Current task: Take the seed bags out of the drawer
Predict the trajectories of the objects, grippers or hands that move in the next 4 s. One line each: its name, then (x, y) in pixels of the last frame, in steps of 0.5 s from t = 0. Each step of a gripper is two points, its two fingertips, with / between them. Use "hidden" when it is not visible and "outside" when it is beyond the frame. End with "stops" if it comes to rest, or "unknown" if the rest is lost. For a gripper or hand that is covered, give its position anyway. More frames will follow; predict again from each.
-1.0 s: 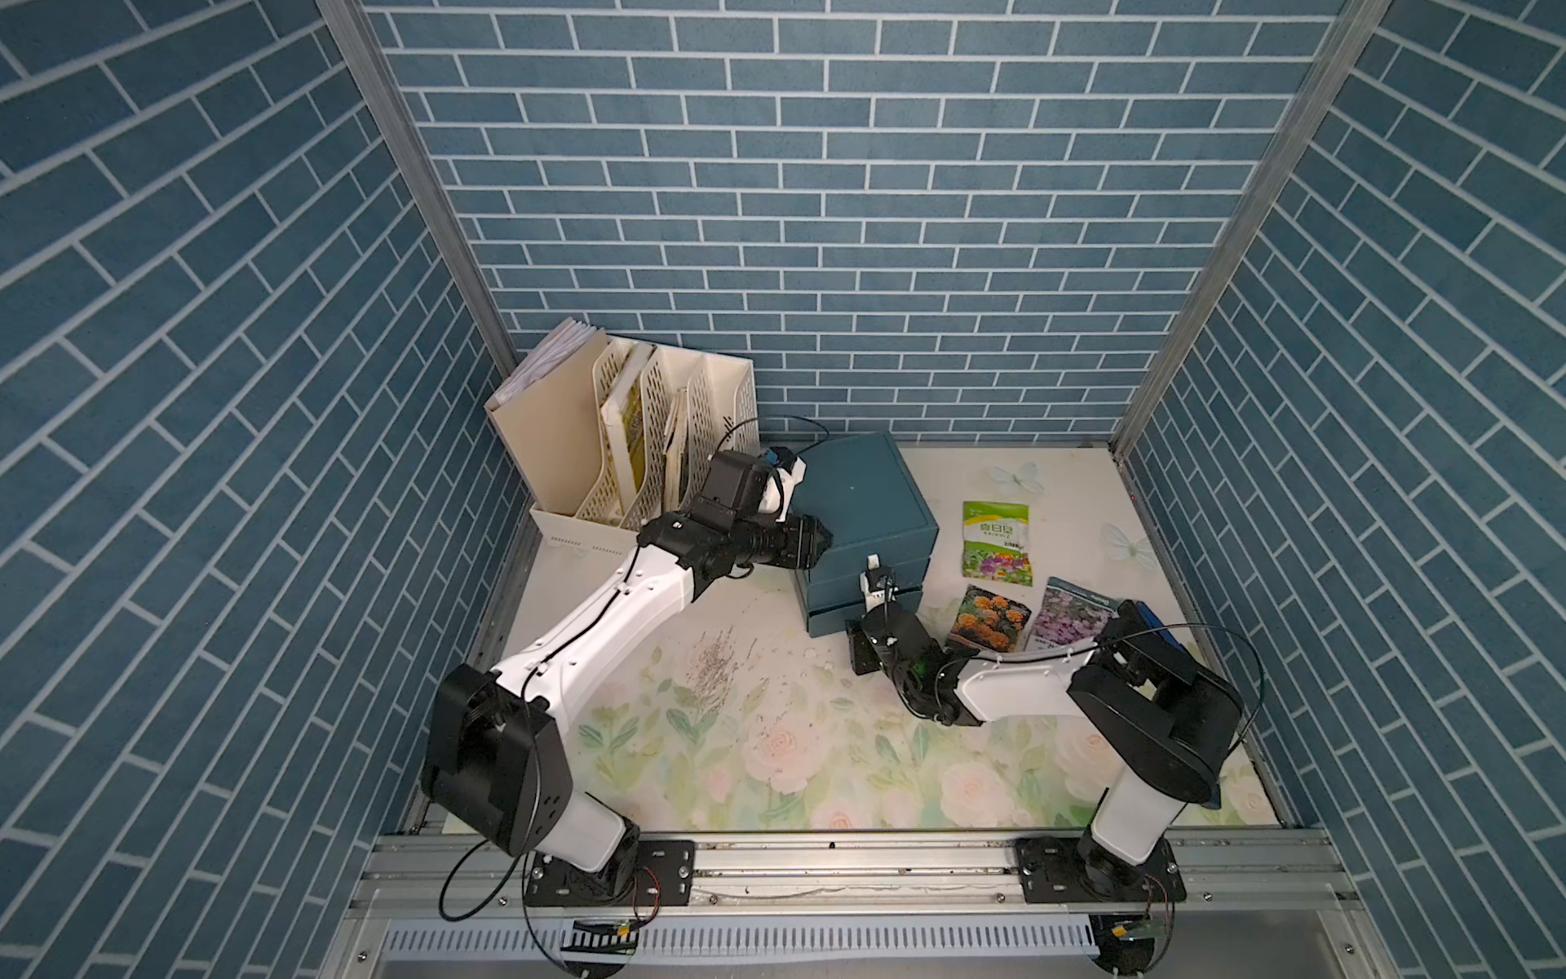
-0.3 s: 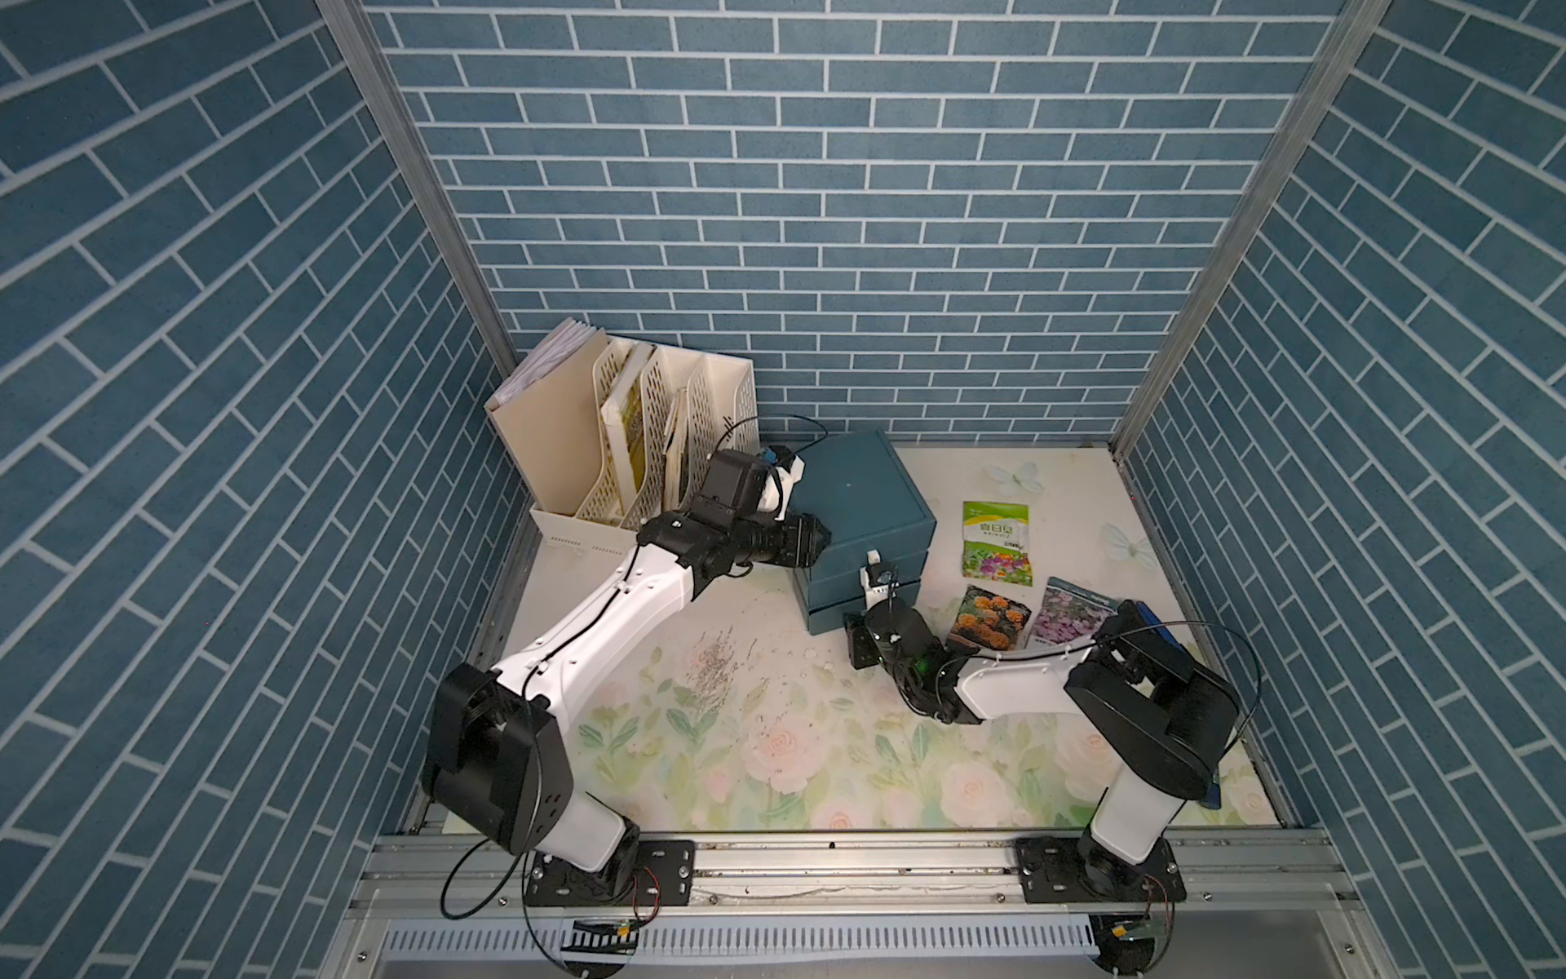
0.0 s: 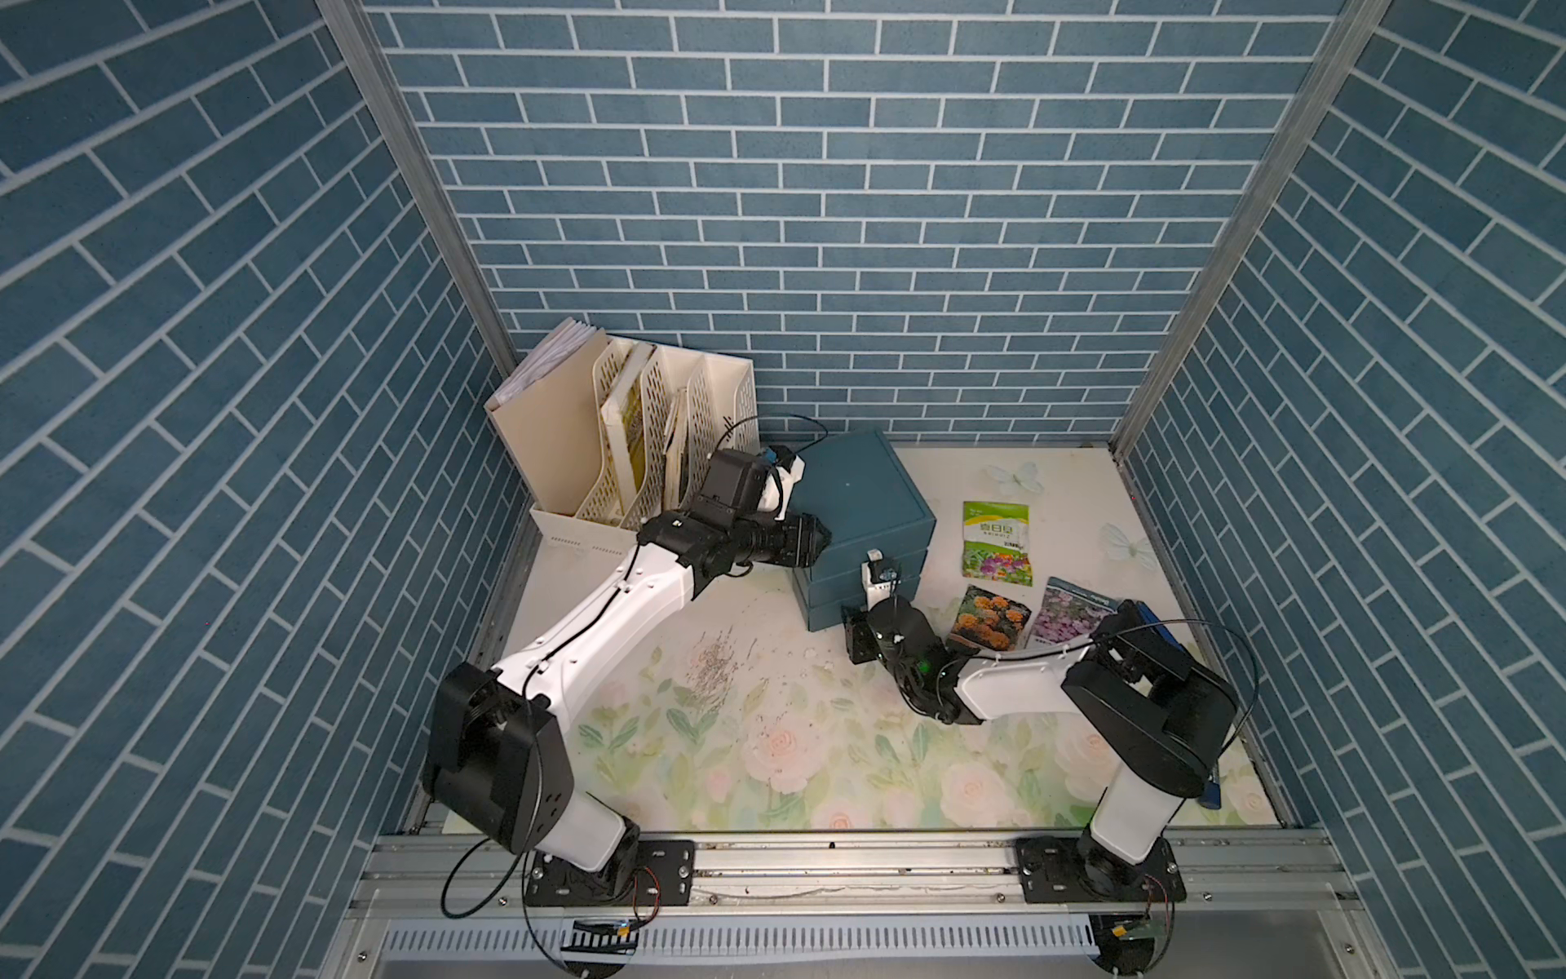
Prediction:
left gripper: (827, 546)/(830, 534) (827, 546)/(830, 534) (829, 544)/(831, 532) (828, 539)/(830, 522) (801, 543)/(802, 514) (761, 568)/(757, 526) (720, 599)/(711, 557) (689, 603)/(677, 567) (679, 604)/(669, 569)
right gripper: (847, 612)/(861, 609) (845, 612)/(860, 609) (857, 619)/(868, 614) (888, 629)/(894, 617) (936, 625)/(941, 602) (994, 601)/(1004, 569) (1023, 593)/(1036, 560) (1028, 600)/(1040, 564) (1028, 605)/(1040, 569)

